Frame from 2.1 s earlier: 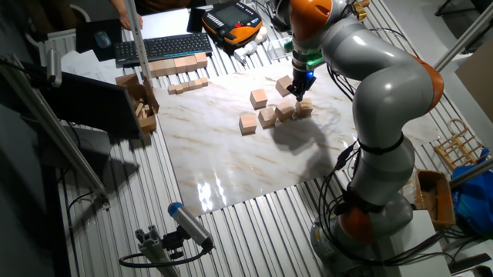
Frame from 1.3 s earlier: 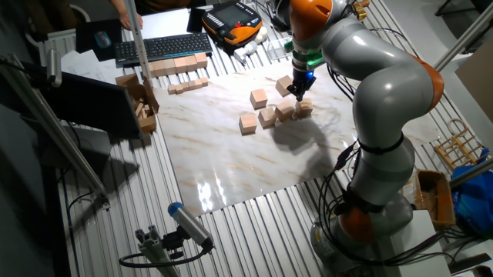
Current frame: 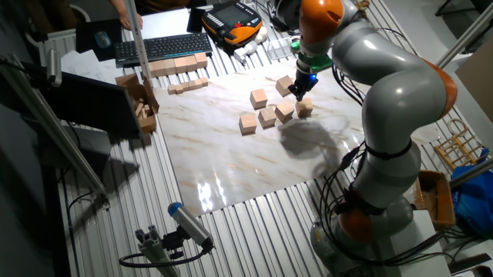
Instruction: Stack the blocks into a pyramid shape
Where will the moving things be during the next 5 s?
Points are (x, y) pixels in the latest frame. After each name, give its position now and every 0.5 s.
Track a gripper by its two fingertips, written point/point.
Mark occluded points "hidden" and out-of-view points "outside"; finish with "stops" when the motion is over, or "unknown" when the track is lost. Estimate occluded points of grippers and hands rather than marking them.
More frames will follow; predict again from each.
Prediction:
gripper: (298, 100)/(298, 100) (298, 100)/(298, 100) (298, 100)/(298, 100) (298, 100)/(299, 99) (299, 99)/(305, 97) (299, 96)/(310, 93) (300, 98)/(310, 95) (299, 101)/(312, 97) (297, 103)/(311, 99) stops

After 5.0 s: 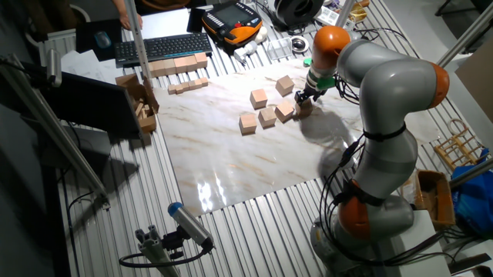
wooden cube: (303, 107) (303, 107) (304, 107) (304, 107) (303, 105) (302, 99) (298, 99) (295, 101) (295, 101) (300, 100) (300, 101)
gripper: (298, 105)/(311, 101) (297, 106)/(311, 102) (297, 106)/(310, 104) (297, 108)/(310, 105) (298, 105)/(308, 102) (296, 100)/(308, 97) (292, 99)/(304, 97) (287, 102)/(299, 99) (289, 101)/(301, 98) (295, 99)/(306, 96) (294, 102)/(305, 99)

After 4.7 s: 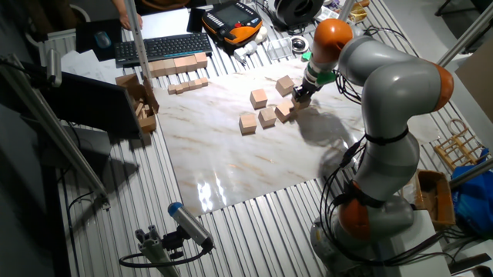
wooden cube: (301, 100) (300, 102) (299, 103) (296, 104) (294, 106) (292, 106) stops
gripper: (295, 101)/(306, 97) (294, 103)/(305, 99) (293, 103)/(304, 100) (291, 104)/(302, 101) (289, 106)/(300, 103) (287, 107)/(298, 104) stops

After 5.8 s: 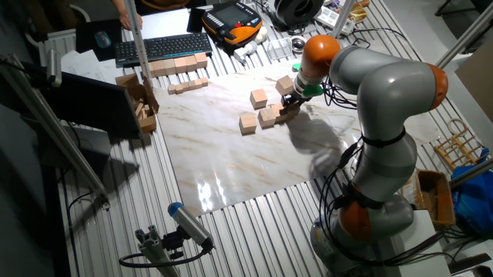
gripper: (285, 108)/(296, 106) (285, 108)/(296, 106) (283, 108)/(297, 106) (283, 106)/(297, 104) (280, 106)/(294, 105) (274, 112)/(289, 112) (274, 116)/(289, 116) (274, 116)/(289, 115) (274, 117)/(288, 115) (266, 113)/(281, 111) (253, 111)/(268, 110)

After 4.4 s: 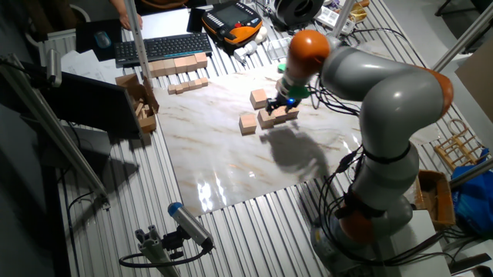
gripper: (269, 114)/(284, 112) (255, 111)/(271, 110) (247, 113)/(262, 113) (245, 117)/(260, 116) (246, 117)/(260, 116) (246, 118)/(260, 116) (246, 118)/(260, 116) (244, 119)/(259, 118) (243, 123)/(257, 121) stops

